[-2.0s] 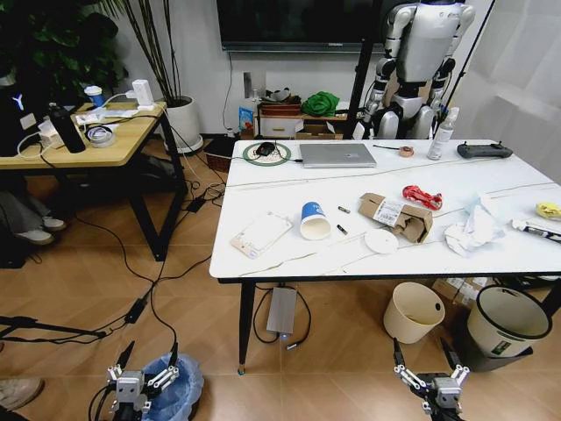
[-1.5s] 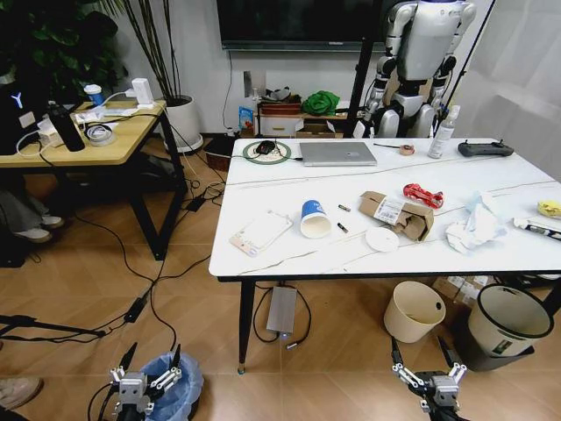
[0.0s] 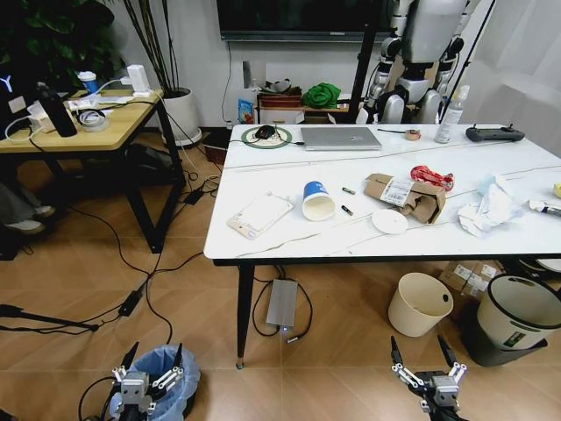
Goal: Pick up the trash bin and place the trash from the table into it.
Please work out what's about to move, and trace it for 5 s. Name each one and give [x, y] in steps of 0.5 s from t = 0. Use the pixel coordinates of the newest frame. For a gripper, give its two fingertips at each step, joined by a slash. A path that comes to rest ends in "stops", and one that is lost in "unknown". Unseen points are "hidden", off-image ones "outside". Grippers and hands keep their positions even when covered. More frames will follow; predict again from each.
trash bin with blue liner: [157, 387] [154, 385] [151, 384] [149, 383] [146, 382] [144, 380] [141, 377] stops
blue and white paper cup: [317, 202] [318, 195] [319, 189] [320, 182] [322, 175] [323, 167] [324, 159] [325, 154] stops
flat white and pink plastic package: [260, 215] [260, 209] [259, 203] [259, 196] [259, 189] [259, 181] [258, 174] [258, 169] stops
robot's left gripper: [139, 345]/[178, 346] [139, 346]/[179, 346] [139, 346]/[178, 346] [136, 349]/[175, 349] [132, 354]/[172, 353] [133, 356]/[172, 354] [134, 353]/[174, 352] [125, 355]/[165, 354] [79, 371]/[121, 366] [65, 378]/[105, 368] [75, 388]/[112, 378]
robot's right gripper: [436, 338]/[396, 341] [436, 338]/[396, 340] [436, 338]/[395, 341] [434, 337]/[394, 339] [426, 338]/[386, 339] [423, 337]/[383, 339] [423, 337]/[383, 339] [420, 336]/[381, 338] [397, 337]/[361, 341] [390, 340]/[354, 345] [386, 344]/[351, 350]

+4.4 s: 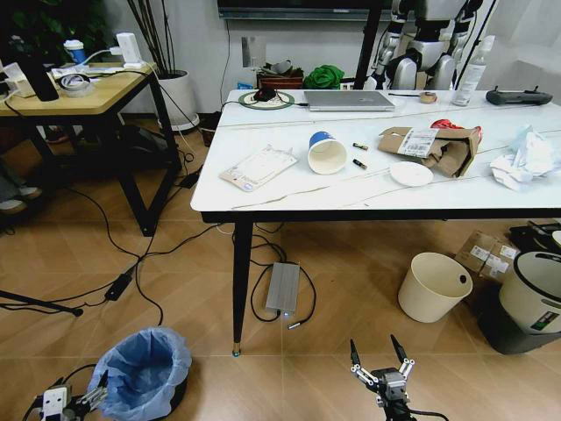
trash bin with blue liner: [140, 375] [140, 375] [140, 375] [140, 375] [140, 375] [144, 379] [153, 381] [189, 376] [212, 374] [235, 371] [259, 368]
robot's left gripper: [63, 379]/[104, 371] [74, 386]/[112, 376] [80, 391]/[116, 380] [85, 395]/[120, 384] [94, 391]/[115, 384] [104, 389]/[106, 388] [117, 380]/[118, 380] [155, 366]/[155, 366] [186, 360]/[187, 360] [191, 340]/[191, 340] [215, 349]/[215, 349]
robot's right gripper: [389, 338]/[354, 344] [386, 343]/[351, 349] [388, 344]/[353, 350] [389, 344]/[354, 350] [391, 342]/[356, 347] [392, 340]/[356, 346] [392, 339]/[357, 345] [396, 338]/[359, 344] [400, 340]/[363, 349] [402, 344]/[364, 354] [403, 345]/[366, 354]

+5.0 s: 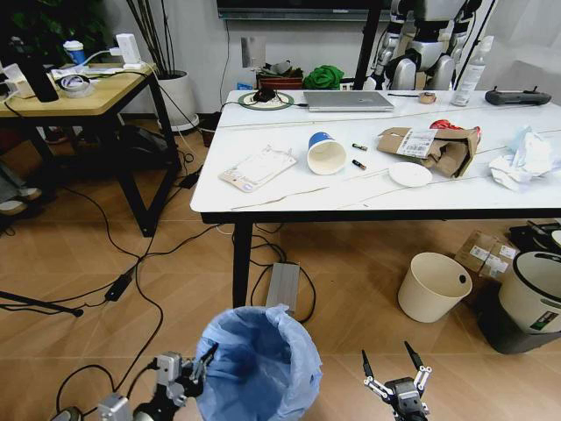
trash bin with blue liner: [259, 368] [262, 373] [265, 377] [265, 380] [265, 379] [268, 380] [270, 382] stops
blue and white paper cup: [325, 153] [325, 157] [324, 162] [323, 171] [321, 179] [320, 185] [319, 191] [318, 198] [317, 204] [316, 211] [315, 217]
flat white and pink plastic package: [258, 168] [258, 172] [259, 177] [259, 185] [259, 193] [259, 199] [260, 205] [260, 212] [260, 218] [261, 224] [261, 230]
robot's left gripper: [215, 349]/[215, 349] [216, 353]/[216, 353] [221, 355]/[221, 355] [221, 359]/[221, 359] [221, 358]/[222, 358] [225, 360]/[225, 360] stops
robot's right gripper: [403, 345]/[366, 354] [404, 346]/[367, 354] [404, 345]/[367, 353] [407, 343]/[369, 352] [408, 342]/[370, 350] [408, 342]/[370, 350] [408, 340]/[370, 348] [409, 339]/[371, 347] stops

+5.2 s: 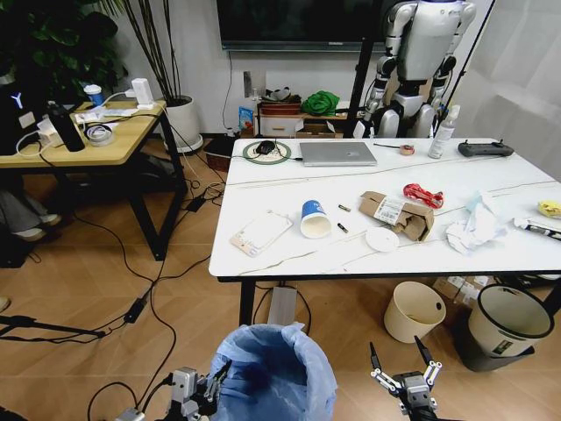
trash bin with blue liner: [273, 384] [274, 385] [273, 384] [270, 383] [264, 382] [256, 379] [249, 375] [246, 371] [245, 371] [242, 369] [239, 367]
robot's left gripper: [228, 363]/[228, 363] [229, 364]/[229, 364] [226, 363]/[227, 363] [224, 359]/[224, 359] [220, 365]/[220, 365] [210, 361]/[210, 361] [205, 356]/[205, 356] [197, 354]/[197, 354] [209, 366]/[209, 366] [199, 360]/[199, 360] [194, 343]/[195, 343]
robot's right gripper: [413, 339]/[374, 346] [413, 339]/[374, 346] [413, 339]/[374, 346] [414, 340]/[375, 347] [462, 312]/[412, 313] [453, 269]/[407, 273] [439, 238]/[399, 248] [373, 233]/[342, 251] [339, 228]/[311, 243] [338, 225]/[311, 239] [339, 222]/[313, 235]

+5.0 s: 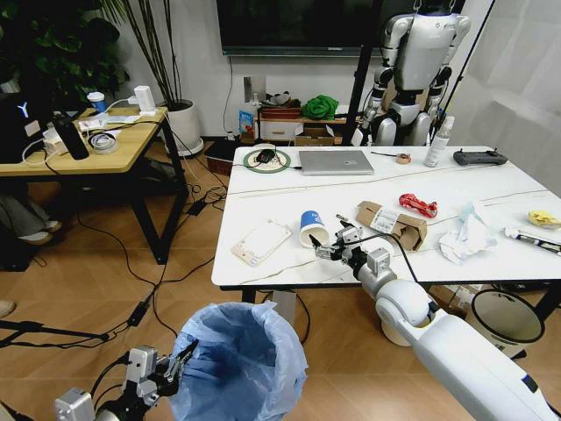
trash bin with blue liner: [239, 367] [242, 371] [242, 370] [252, 369] [275, 365] [285, 363] [284, 361] [276, 362] [265, 364] [257, 365] [255, 366]
blue and white paper cup: [313, 230] [313, 229] [312, 227] [312, 232] [290, 281] [283, 314] [289, 359] [286, 383] [277, 386] [270, 388] [268, 390]
robot's left gripper: [194, 343]/[195, 343] [197, 348]/[197, 348] [197, 347]/[197, 347] [206, 348]/[206, 348] [227, 335]/[227, 335] [239, 333]/[239, 333] [238, 334]/[238, 334] [226, 342]/[226, 342] [214, 342]/[214, 342] [211, 344]/[211, 344] [209, 346]/[209, 346]
robot's right gripper: [339, 222]/[313, 235] [329, 218]/[310, 227] [322, 220]/[318, 222] [336, 206]/[336, 206] [304, 238]/[303, 238] [300, 304]/[300, 304] [308, 294]/[301, 311] [342, 223]/[318, 249] [349, 205]/[323, 210] [321, 224]/[297, 225] [286, 223]/[261, 224]

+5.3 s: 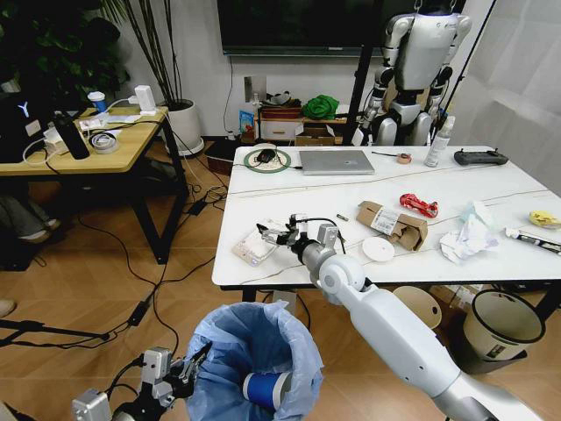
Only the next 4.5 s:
trash bin with blue liner: [253, 367] [252, 367] [252, 367] [252, 366] [252, 365] [252, 365] [264, 363] stops
blue and white paper cup: [267, 390] [266, 390] [266, 389] [267, 389] [267, 388] [267, 387] [277, 386] stops
flat white and pink plastic package: [261, 242] [261, 242] [261, 242] [258, 241] [255, 240] [252, 239] [286, 214] [299, 215] [279, 256] [259, 297]
robot's left gripper: [208, 345]/[208, 345] [207, 345]/[207, 345] [207, 345]/[207, 345] [207, 344]/[207, 344] [207, 344]/[207, 344] [207, 343]/[207, 343] [220, 341]/[220, 341] [225, 339]/[226, 339] stops
robot's right gripper: [286, 225]/[261, 225] [292, 225]/[268, 224] [284, 230]/[260, 229] [281, 233]/[258, 232] [274, 232]/[263, 232] [270, 232]/[269, 232] [308, 205]/[308, 205] [317, 185]/[317, 185] [268, 244]/[268, 244] [262, 289]/[262, 289]

